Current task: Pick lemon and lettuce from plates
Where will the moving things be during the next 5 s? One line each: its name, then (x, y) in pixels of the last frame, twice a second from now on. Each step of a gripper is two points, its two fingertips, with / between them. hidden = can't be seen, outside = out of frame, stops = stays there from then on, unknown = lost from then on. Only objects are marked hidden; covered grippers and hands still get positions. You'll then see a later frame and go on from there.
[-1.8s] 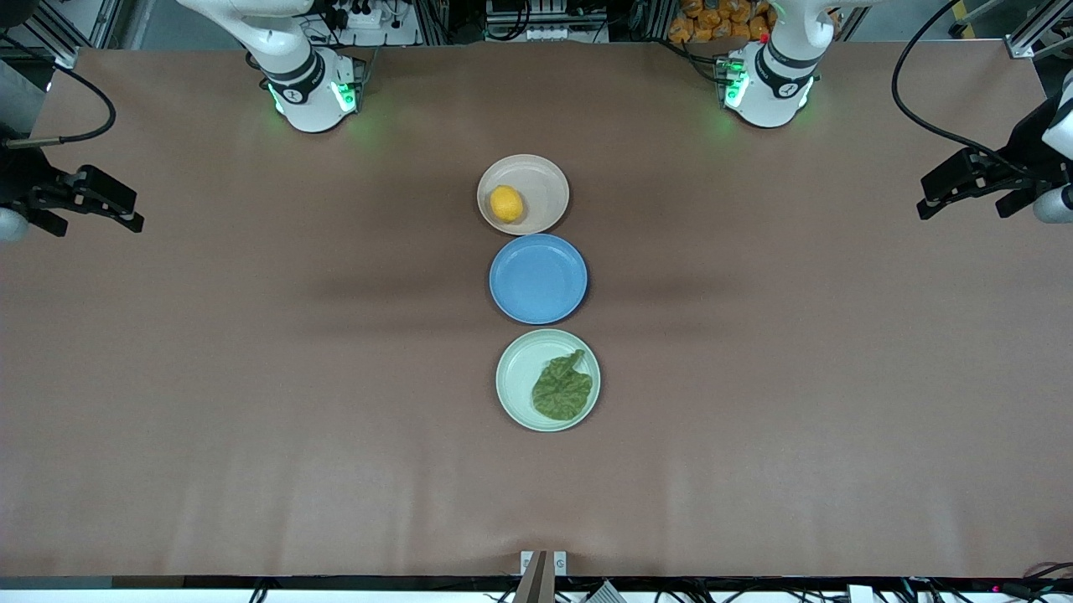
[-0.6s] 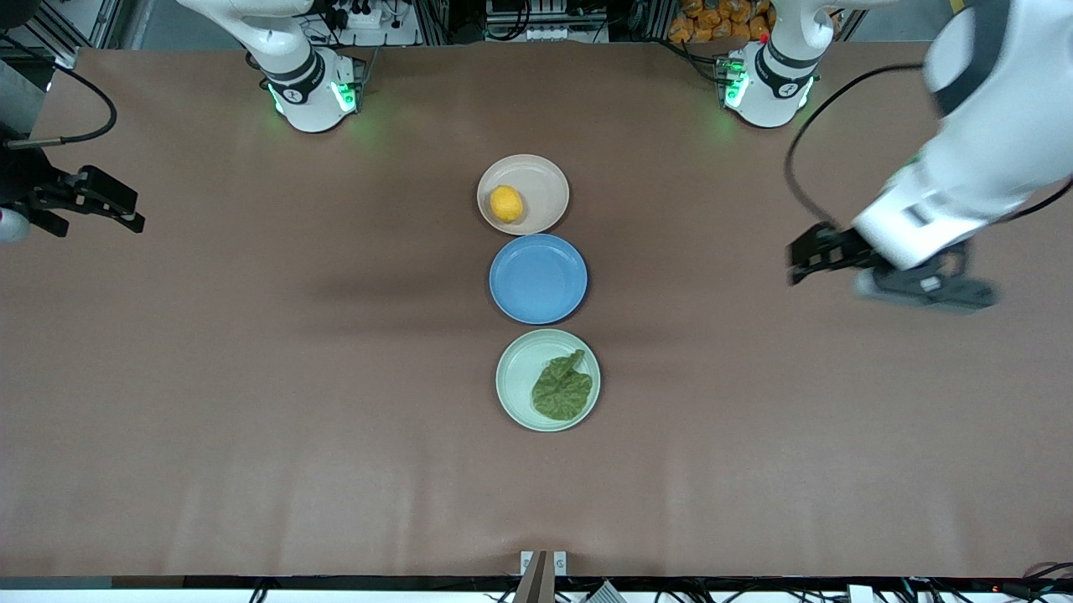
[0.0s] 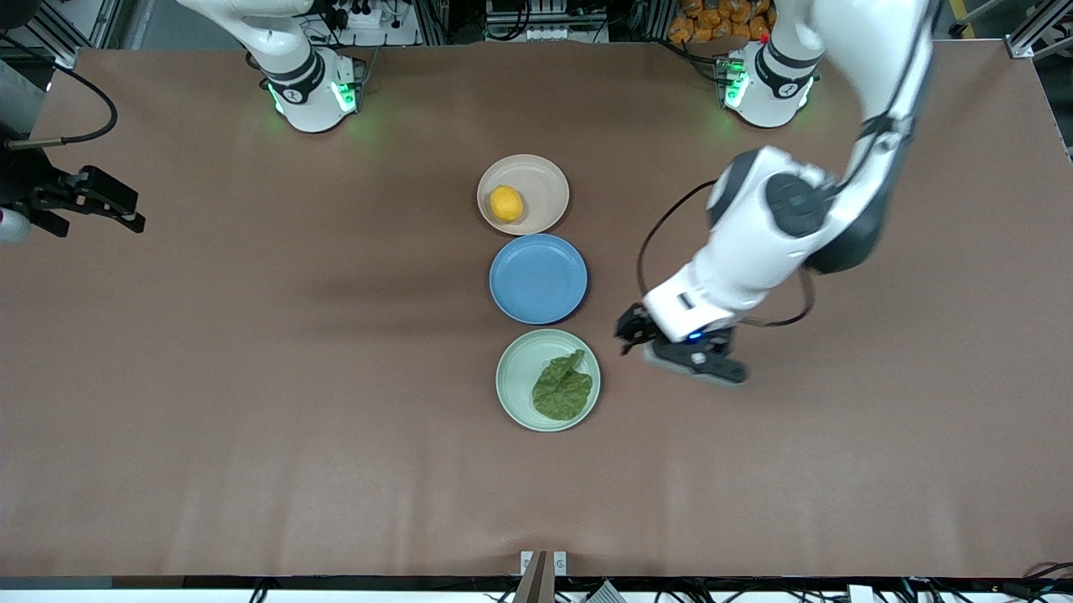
yellow lemon: (506, 204) (506, 204) (506, 204) (506, 204) (506, 204) (506, 204) (506, 204) hidden hidden hidden (500, 226)
green lettuce leaf: (562, 387) (562, 387) (562, 387) (562, 387) (565, 394) (595, 406) (658, 421) (707, 412) (751, 395) (776, 383) (779, 377)
robot's left gripper: (626, 351)/(680, 368) (559, 364)/(604, 383) (545, 366)/(584, 384) (541, 365)/(567, 378) (568, 383)/(569, 383) (579, 394)/(580, 395) (651, 404)/(652, 405) (757, 405)/(758, 405) (778, 379)/(779, 379) (776, 365)/(780, 365) (779, 366)/(809, 367)
robot's right gripper: (69, 229)/(139, 226) (80, 231)/(149, 226) (141, 240)/(204, 233) (210, 233)/(269, 227) (275, 221)/(331, 218) (388, 201)/(438, 203) (447, 195)/(492, 199) (476, 194)/(517, 197) (480, 200)/(520, 203) (492, 202)/(522, 205) (490, 213)/(521, 217)

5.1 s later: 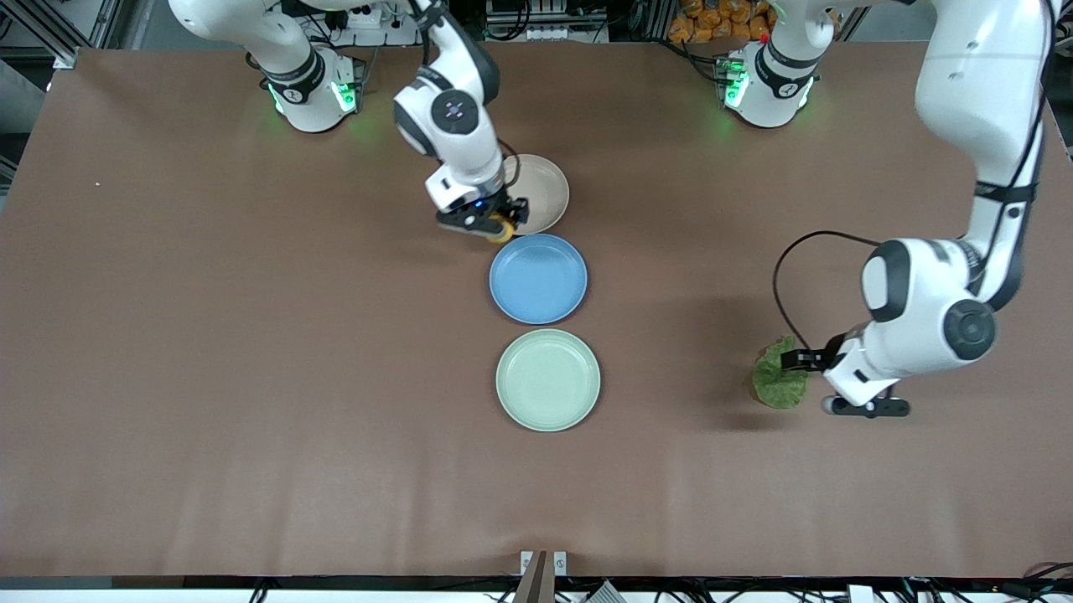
yellow lemon: (500, 226) (391, 291) (331, 319) (270, 347) stops
robot's left gripper: (785, 368)/(823, 368) (861, 357)/(921, 359) (924, 305)/(997, 307) (941, 243)/(1018, 244) (916, 219)/(989, 222) (918, 210)/(991, 213) (921, 208)/(993, 211) (925, 206)/(998, 208) (928, 201)/(1002, 203) (929, 199)/(1003, 201) (925, 208)/(997, 210)
robot's right gripper: (483, 220)/(514, 226) (373, 282)/(405, 291) (267, 332)/(300, 333) (240, 343)/(283, 341) (213, 343)/(259, 338) (141, 296)/(196, 290) (92, 258)/(154, 254) (59, 234)/(127, 231) stops

